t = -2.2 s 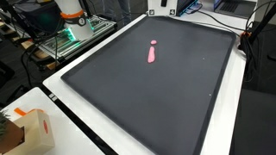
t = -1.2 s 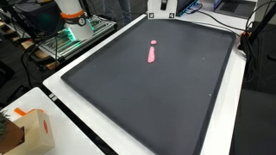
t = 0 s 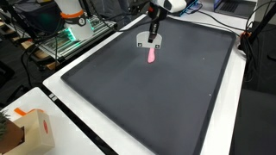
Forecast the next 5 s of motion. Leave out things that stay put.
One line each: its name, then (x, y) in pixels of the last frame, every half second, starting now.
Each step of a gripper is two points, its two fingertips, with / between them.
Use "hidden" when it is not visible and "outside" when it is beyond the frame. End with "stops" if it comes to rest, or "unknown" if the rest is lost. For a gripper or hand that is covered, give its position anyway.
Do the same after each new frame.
grey dough scraper: (149, 40) (149, 45) (148, 49) (150, 50) (154, 50) (156, 51) (154, 52) (148, 52) (144, 51) (148, 51) (155, 51)
gripper: (150, 42)/(150, 42) (149, 48)/(149, 47) (149, 51)/(149, 50) (151, 52)/(151, 52) (155, 52)/(155, 51) (157, 52)/(157, 52) (155, 53)/(155, 53) (149, 54)/(149, 54) (143, 53)/(143, 53) (150, 54)/(150, 53) (156, 52)/(156, 52)

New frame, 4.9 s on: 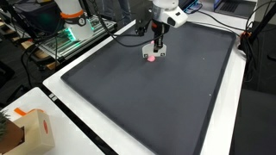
grey dough scraper: (154, 50) (157, 52) (159, 51) (160, 48) (162, 38) (162, 22) (161, 17) (160, 20) (159, 26) (158, 28) (159, 29)
oval pink dough piece: (151, 58) (153, 59) (154, 61) (154, 64) stops
gripper: (155, 52)/(155, 52) (159, 53)/(159, 52) (159, 57)/(159, 56) (162, 54)/(162, 54) (162, 41)/(162, 41) (163, 24)/(163, 24) (162, 17)/(162, 17) (161, 23)/(161, 23) (161, 27)/(160, 27) (160, 30)/(160, 30) (159, 31)/(159, 31)

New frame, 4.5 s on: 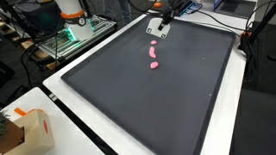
grey dough scraper: (158, 28) (159, 29) (161, 29) (166, 29) (170, 32) (170, 38) (167, 46) (163, 55) (157, 61) (153, 64) (151, 64)
gripper: (160, 30)/(159, 30) (159, 31)/(159, 31) (162, 31)/(162, 31) (167, 31)/(167, 30) (171, 34)/(171, 33) (171, 40)/(171, 40) (167, 48)/(167, 47) (162, 58)/(162, 57) (157, 64)/(157, 64) (152, 68)/(152, 67) (150, 68)/(150, 67)

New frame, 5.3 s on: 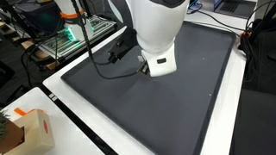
grey dough scraper: (151, 63) (152, 61) (153, 57) (154, 53) (155, 49) (156, 42) (157, 33) (159, 21) (161, 12) (163, 8) (163, 8)
gripper: (150, 67)/(151, 66) (152, 64)/(152, 63) (153, 60)/(153, 59) (155, 56)/(155, 55) (155, 51)/(155, 51) (156, 45)/(156, 45) (158, 35)/(158, 34) (160, 23)/(160, 22) (163, 11)/(163, 11) (164, 8)/(164, 7) (164, 9)/(164, 8)

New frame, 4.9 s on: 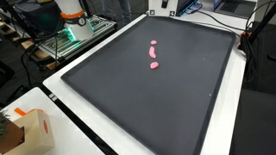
grey dough scraper: (163, 5) (161, 16) (156, 30) (153, 38) (150, 41) (150, 44) (152, 44) (154, 44) (157, 44) (156, 44) (154, 45)
gripper: (164, 8)/(164, 7) (162, 19)/(162, 19) (157, 33)/(157, 32) (153, 40)/(153, 39) (151, 43)/(151, 43) (150, 45)/(150, 45) (153, 46)/(153, 45) (156, 45)/(156, 45) (158, 45)/(158, 45) (158, 46)/(158, 46) (155, 48)/(155, 47)

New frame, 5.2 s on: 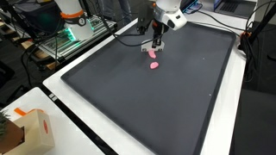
grey dough scraper: (153, 46) (148, 47) (143, 47) (141, 47) (141, 45) (144, 38) (148, 29) (151, 29) (155, 28) (158, 28) (160, 29)
gripper: (153, 48)/(153, 47) (149, 49)/(149, 48) (144, 50)/(144, 50) (141, 50)/(141, 49) (142, 47)/(142, 47) (144, 40)/(144, 40) (149, 31)/(149, 31) (157, 26)/(157, 25) (160, 29)/(159, 28) (160, 30)/(160, 30) (162, 32)/(162, 31)

